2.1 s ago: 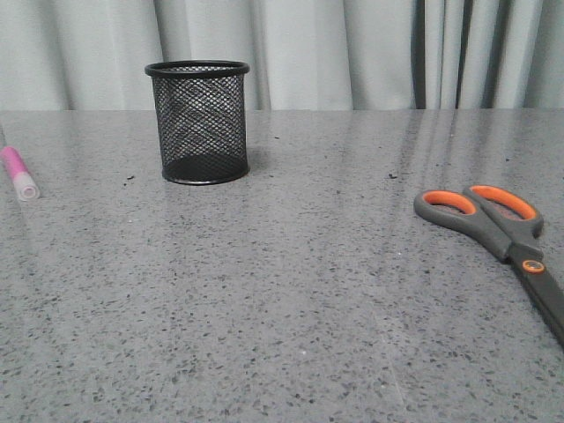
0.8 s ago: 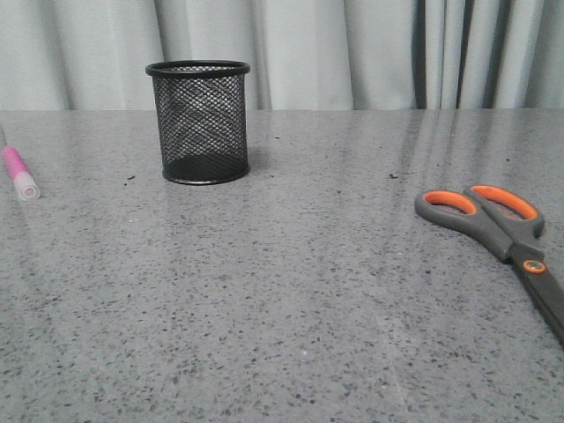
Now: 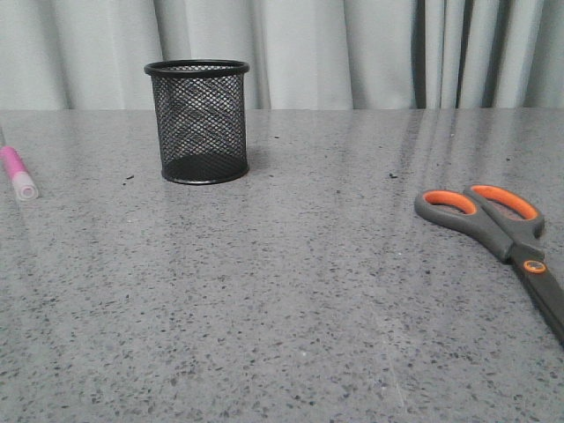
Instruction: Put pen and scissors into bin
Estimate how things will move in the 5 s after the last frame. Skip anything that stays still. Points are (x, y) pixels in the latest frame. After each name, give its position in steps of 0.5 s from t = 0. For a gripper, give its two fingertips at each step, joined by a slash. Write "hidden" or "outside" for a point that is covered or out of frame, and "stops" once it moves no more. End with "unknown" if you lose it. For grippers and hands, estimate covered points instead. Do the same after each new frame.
pink pen: (18, 173) (18, 173) (18, 173) (18, 173) (13, 171) (5, 168) hidden (214, 34) (196, 98) stops
robot's left gripper: outside outside outside outside/(40, 152) (0, 189)/(40, 177) (53, 96)/(63, 93) outside (234, 35)/(242, 32) outside outside outside
robot's right gripper: outside outside outside outside outside outside outside outside outside (497, 105)/(559, 112) (471, 277)/(547, 272)

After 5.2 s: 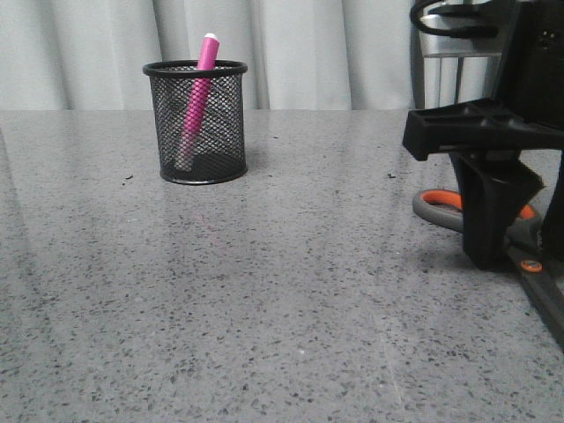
grey and orange scissors: (509, 247) hidden hidden hidden (196, 58) (200, 69) stops
robot's right gripper: (474, 285)/(541, 279) (438, 194)/(467, 193) outside outside (165, 25)/(211, 30) outside outside stops

